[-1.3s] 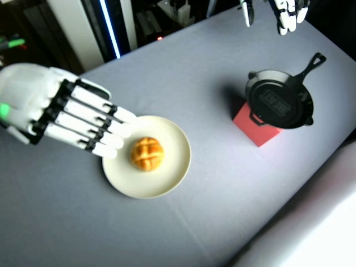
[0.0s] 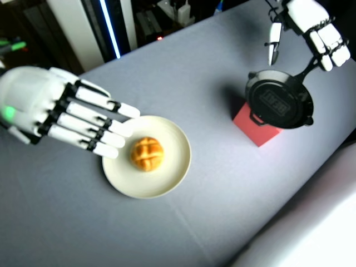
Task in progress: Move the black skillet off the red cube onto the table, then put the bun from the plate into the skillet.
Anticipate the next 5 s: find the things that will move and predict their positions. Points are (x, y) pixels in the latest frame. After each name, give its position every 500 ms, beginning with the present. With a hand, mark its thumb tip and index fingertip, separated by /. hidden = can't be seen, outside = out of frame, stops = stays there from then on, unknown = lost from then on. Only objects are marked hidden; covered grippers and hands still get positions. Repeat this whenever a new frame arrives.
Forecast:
black skillet: (281, 97) (281, 97) (281, 97) (282, 93) (279, 82) (252, 73) (226, 64) (206, 63) (198, 75) stops
left robot hand: (110, 97)/(139, 114) (108, 98)/(137, 117) (108, 99)/(136, 119) (108, 99)/(136, 120) (109, 98)/(135, 121) (109, 97)/(134, 122) (109, 97)/(133, 122) (109, 98)/(132, 123) (108, 102)/(132, 123) (115, 110)/(144, 131) (142, 136)/(162, 149)
right robot hand: (271, 64)/(328, 70) (278, 80)/(327, 95) (284, 86)/(316, 104) (292, 81)/(311, 90) (294, 68)/(309, 74) (274, 64)/(286, 71) (254, 59)/(262, 68) (237, 59)/(247, 68) (224, 65)/(245, 74) (224, 51)/(250, 69) (230, 43)/(257, 56)

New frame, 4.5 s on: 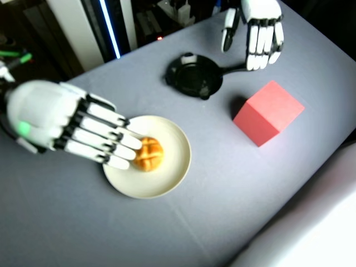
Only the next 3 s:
golden bun: (147, 154) (147, 154) hidden (181, 81) (192, 74) (198, 79) (199, 81)
cream plate: (146, 157) (146, 157) (146, 157) (154, 139) stops
left robot hand: (115, 110)/(144, 131) (142, 136)/(162, 149) (142, 134)/(158, 146) (181, 64)/(197, 70) (192, 58)/(212, 60) (201, 42)/(223, 41) (167, 46)/(201, 53)
right robot hand: (224, 51)/(250, 69) (230, 43)/(257, 56) (229, 40)/(257, 52) (238, 31)/(271, 41) (248, 19)/(281, 35) (252, 14)/(285, 31) (252, 11)/(287, 27)

